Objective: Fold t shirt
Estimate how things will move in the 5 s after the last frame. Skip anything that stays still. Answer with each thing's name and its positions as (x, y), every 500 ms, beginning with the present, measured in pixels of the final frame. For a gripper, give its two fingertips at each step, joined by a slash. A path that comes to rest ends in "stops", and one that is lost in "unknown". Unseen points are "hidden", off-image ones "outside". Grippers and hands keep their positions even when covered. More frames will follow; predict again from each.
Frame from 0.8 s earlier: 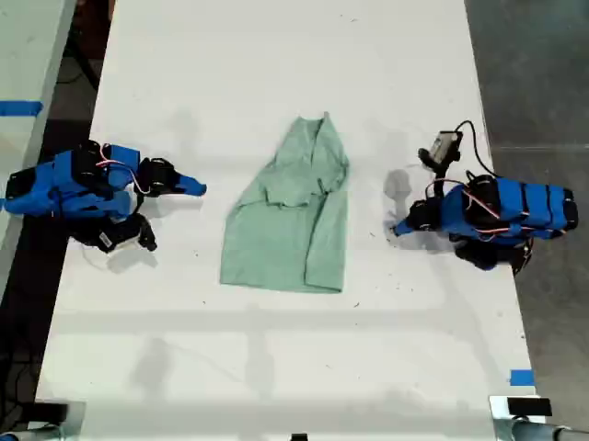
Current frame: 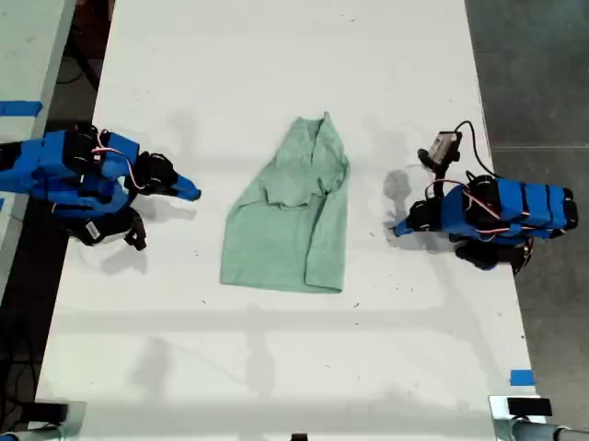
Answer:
robot's left gripper: (200, 198)/(200, 198) (227, 244)/(242, 248) (226, 241)/(237, 244) (231, 241)/(231, 241) (262, 233)/(262, 233) (295, 248)/(296, 248) (297, 237)/(311, 242) (235, 177)/(235, 176) (205, 190)/(205, 190) (204, 195)/(204, 195) (204, 195)/(204, 195)

